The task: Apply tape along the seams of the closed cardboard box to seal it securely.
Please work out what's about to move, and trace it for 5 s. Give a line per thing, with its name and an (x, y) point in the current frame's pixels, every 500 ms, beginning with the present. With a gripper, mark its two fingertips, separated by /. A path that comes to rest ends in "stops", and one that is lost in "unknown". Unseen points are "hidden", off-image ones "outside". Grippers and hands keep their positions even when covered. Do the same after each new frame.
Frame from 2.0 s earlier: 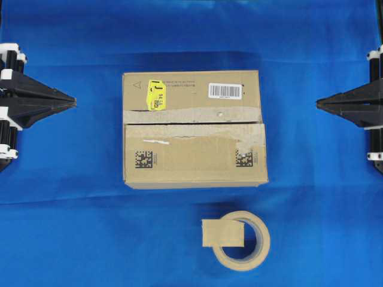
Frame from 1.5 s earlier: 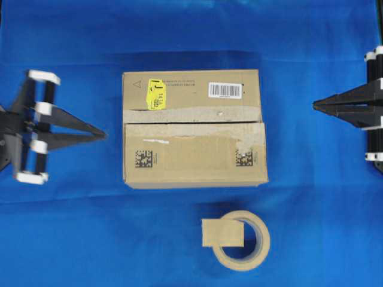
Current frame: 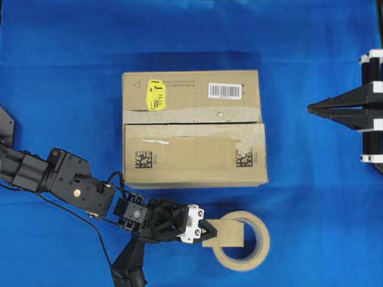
piece of tan tape: (223, 233) (225, 232) (220, 232) (220, 178) (209, 120) (208, 117) (203, 119) (200, 120) (199, 120) stops
robot's left gripper: (217, 239)/(199, 238) (208, 236)/(207, 236) (211, 238)/(209, 238) (209, 178)/(208, 179) (204, 120)/(203, 121) (195, 121)/(193, 122) (187, 124)/(185, 125) (183, 124)/(182, 125) (182, 125)/(180, 126) stops
robot's right gripper: (315, 113)/(315, 107) (315, 113)/(315, 107) (315, 113)/(314, 108) (310, 118)/(309, 112) (288, 124)/(287, 119) (281, 123)/(281, 117) (257, 114)/(257, 108) (215, 108)/(216, 103) (199, 121)/(203, 98) (196, 127)/(200, 107) (197, 130)/(200, 110)

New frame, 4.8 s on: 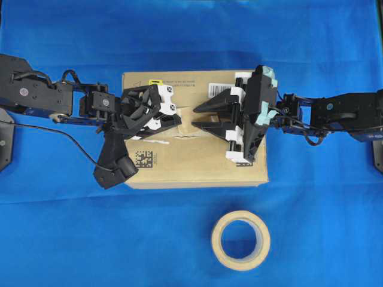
robot's left gripper: (182, 125)/(180, 126) (193, 119)/(173, 130) (196, 119)/(171, 130) (192, 121)/(162, 130) (197, 120)/(167, 130) (202, 105)/(188, 136) (196, 118)/(196, 121) (204, 117)/(204, 120) (192, 118)/(192, 121) (177, 117)/(177, 120) (198, 127)/(198, 130)
robot's right gripper: (197, 129)/(200, 109) (197, 130)/(201, 110) (197, 130)/(201, 110) (198, 130)/(201, 111) (198, 130)/(201, 111) (210, 130)/(213, 110) (208, 97)/(208, 93) (194, 115)/(194, 111) (200, 120)/(201, 116) (217, 123)/(218, 119) (197, 116)/(197, 112)

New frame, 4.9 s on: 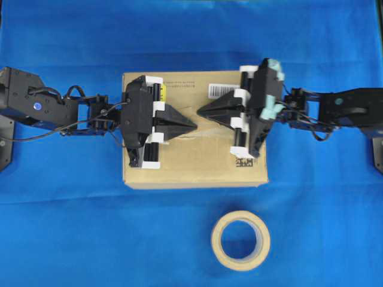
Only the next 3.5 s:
robot's left gripper: (197, 125)/(197, 128) (195, 133)/(195, 135) (181, 129)/(181, 132) (170, 129)/(171, 131) (162, 122)/(162, 125) (116, 115)/(115, 118) (74, 120)/(74, 122) (70, 122)/(70, 125)
robot's right gripper: (201, 115)/(201, 111) (189, 126)/(189, 122) (197, 134)/(198, 130) (216, 137)/(217, 133) (240, 127)/(240, 123) (297, 126)/(297, 121) (324, 124)/(324, 120) (320, 124)/(320, 119)

